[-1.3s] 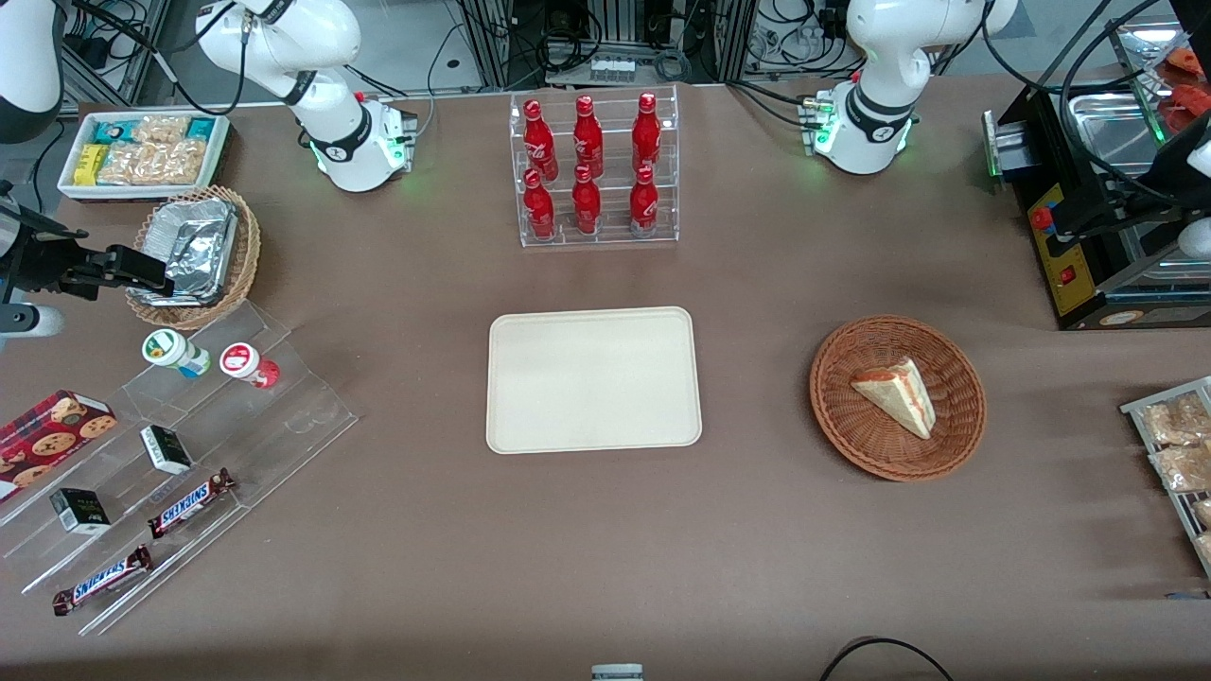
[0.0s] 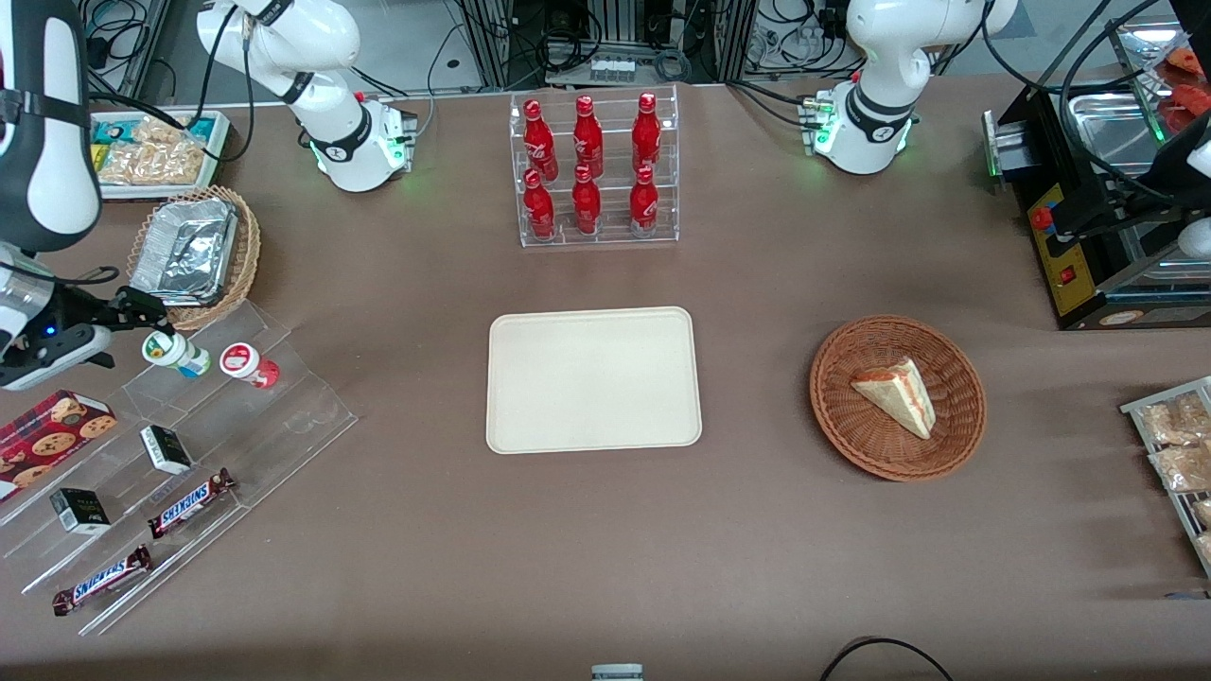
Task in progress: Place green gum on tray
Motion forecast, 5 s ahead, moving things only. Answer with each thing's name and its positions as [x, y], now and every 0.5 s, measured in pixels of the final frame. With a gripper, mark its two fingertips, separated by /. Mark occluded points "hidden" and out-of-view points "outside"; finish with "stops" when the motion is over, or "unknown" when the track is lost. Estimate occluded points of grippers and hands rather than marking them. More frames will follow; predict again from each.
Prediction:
white and green gum bottle: [174, 352] [174, 352] [174, 352] [174, 352] [174, 352] [174, 352] [187, 348] [227, 336] [310, 330] [447, 342] [549, 354]
gripper: [114, 361]/[169, 332] [136, 361]/[189, 329] [139, 361]/[192, 329] [140, 364]/[193, 333] [137, 366]/[191, 335] [144, 365]/[186, 340] [151, 363]/[183, 343] [153, 344]/[187, 321] [285, 334]/[322, 315] [431, 335]/[468, 322] [532, 358]/[566, 353]

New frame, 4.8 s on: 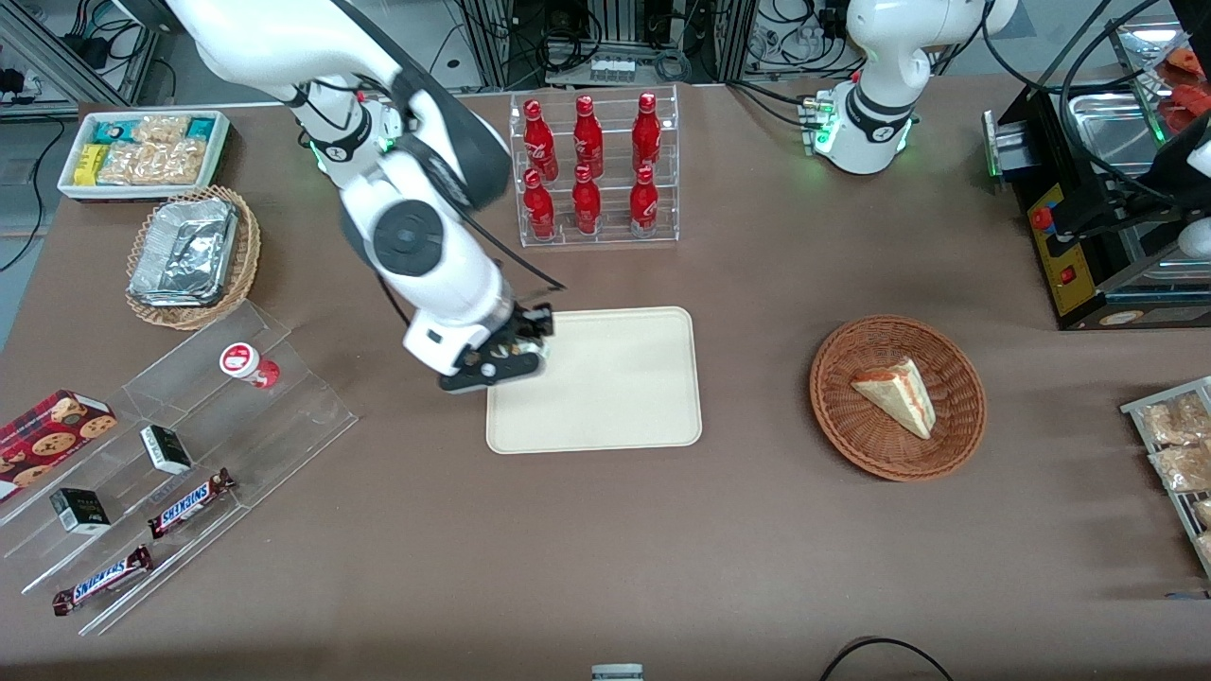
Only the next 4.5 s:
white and green gum bottle: [530, 352] hidden hidden hidden [590, 365] stops
gripper: [502, 350]/[538, 342] [560, 362]/[592, 359] [568, 371]/[599, 369] [570, 369]/[608, 367] [531, 376]/[585, 376] [430, 325]/[492, 329] [279, 277]/[347, 282] [169, 272]/[236, 281] [118, 276]/[185, 283] [99, 276]/[166, 283]

